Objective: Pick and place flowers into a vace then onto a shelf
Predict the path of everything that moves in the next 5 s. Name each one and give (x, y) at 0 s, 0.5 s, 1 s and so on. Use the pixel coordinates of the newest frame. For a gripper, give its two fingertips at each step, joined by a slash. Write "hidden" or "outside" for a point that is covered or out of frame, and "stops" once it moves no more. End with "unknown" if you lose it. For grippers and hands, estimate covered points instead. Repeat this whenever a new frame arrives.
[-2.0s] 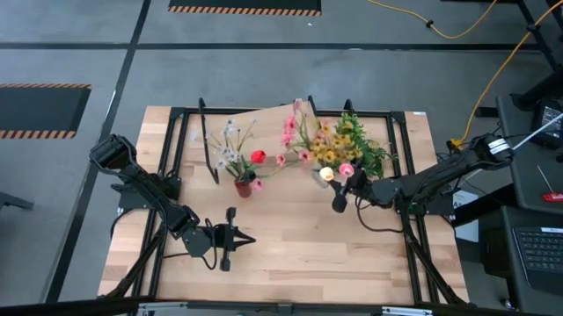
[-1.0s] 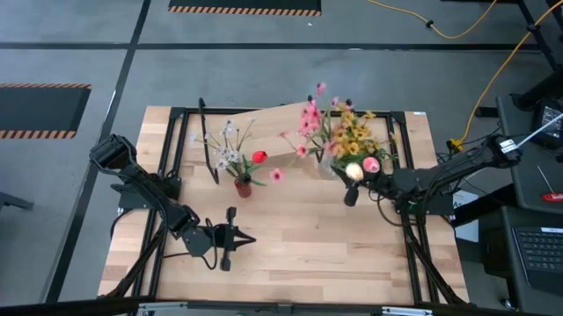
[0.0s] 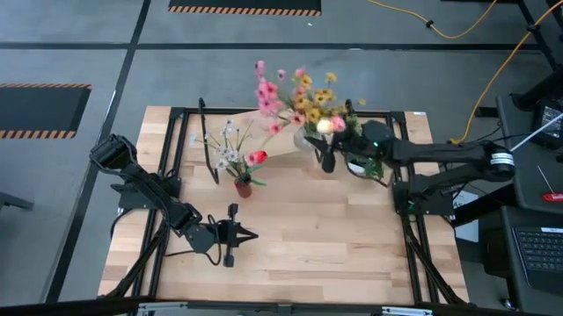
glass vase with pink and yellow flowers: (302, 111) (296, 98) (290, 84) (288, 80) (288, 81) (289, 83) (290, 87) stops
robot's left gripper: (258, 236)/(258, 236) (258, 236)/(258, 236) (258, 236)/(258, 237) (257, 236)/(257, 237) (257, 236)/(257, 237) (257, 238)/(257, 238) (257, 239)/(257, 239) (257, 239)/(257, 239) (257, 239)/(257, 240) (258, 228)/(258, 232) (260, 210)/(263, 226)
robot's right gripper: (306, 136)/(309, 127) (294, 121)/(298, 113) (296, 111)/(301, 104) (294, 112)/(299, 105) (293, 115)/(300, 105) (297, 118)/(304, 108) (297, 121)/(303, 111) (297, 123)/(303, 112) (309, 132)/(315, 121) (319, 147)/(319, 146) (320, 173)/(320, 173)

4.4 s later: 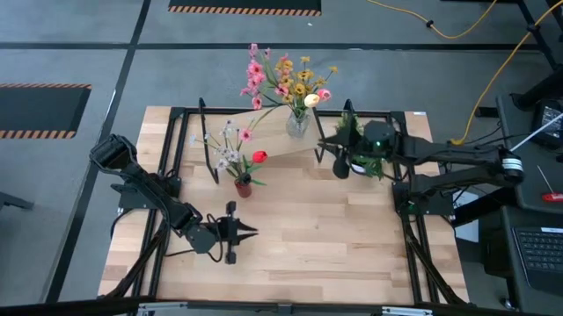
red vase with white flowers and red tulip: (238, 166) (238, 166) (238, 166) (238, 166) (238, 166) (239, 166) (241, 165) (242, 164) (244, 163) (251, 170) (252, 180)
robot's left gripper: (258, 231)/(258, 233) (261, 213)/(263, 227) (256, 208)/(261, 225) (244, 201)/(251, 217) (233, 192)/(242, 204) (232, 185)/(243, 195) (236, 180)/(247, 189) (241, 178)/(252, 187) (243, 176)/(253, 185) (251, 182)/(260, 191) (256, 193)/(263, 205)
robot's right gripper: (317, 144)/(319, 139) (319, 169)/(319, 169) (321, 177)/(321, 177) stops

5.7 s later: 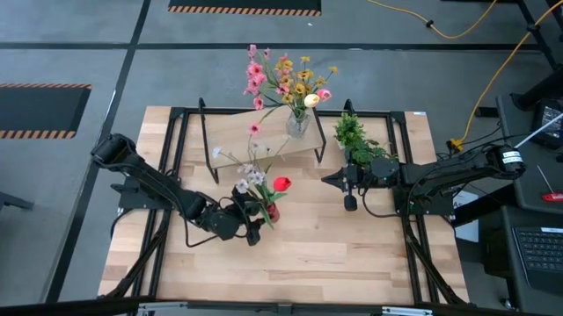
red vase with white flowers and red tulip: (261, 191) (252, 196) (239, 182) (224, 168) (224, 151) (222, 127) (214, 105) (216, 101) (222, 104) (224, 105) (227, 107)
robot's left gripper: (268, 202)/(273, 215) (262, 209)/(266, 223) (248, 197)/(254, 210) (239, 181)/(246, 194) (241, 167)/(248, 180) (232, 143)/(241, 156) (219, 123)/(230, 134) (227, 122)/(238, 132) (227, 123)/(238, 132) (230, 126)/(240, 135) (231, 127)/(241, 137)

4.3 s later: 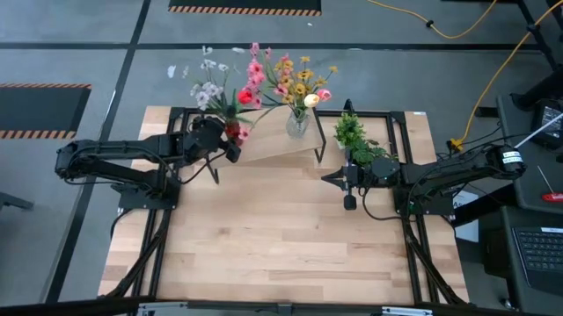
robot's left gripper: (228, 125)/(239, 134) (230, 126)/(241, 136) (231, 127)/(241, 137) (232, 128)/(242, 139) (230, 127)/(242, 139) (225, 126)/(236, 140) (215, 134)/(223, 150) (224, 165)/(225, 174) (219, 185)/(219, 185) stops
robot's right gripper: (321, 179)/(321, 178) (321, 179)/(321, 178) (321, 179)/(321, 178) (321, 179)/(321, 178) (321, 179)/(321, 178) (322, 180)/(322, 179) (322, 180)/(322, 179) (322, 180)/(322, 179) (324, 180)/(324, 179) (348, 172)/(348, 172) (357, 179)/(357, 179)

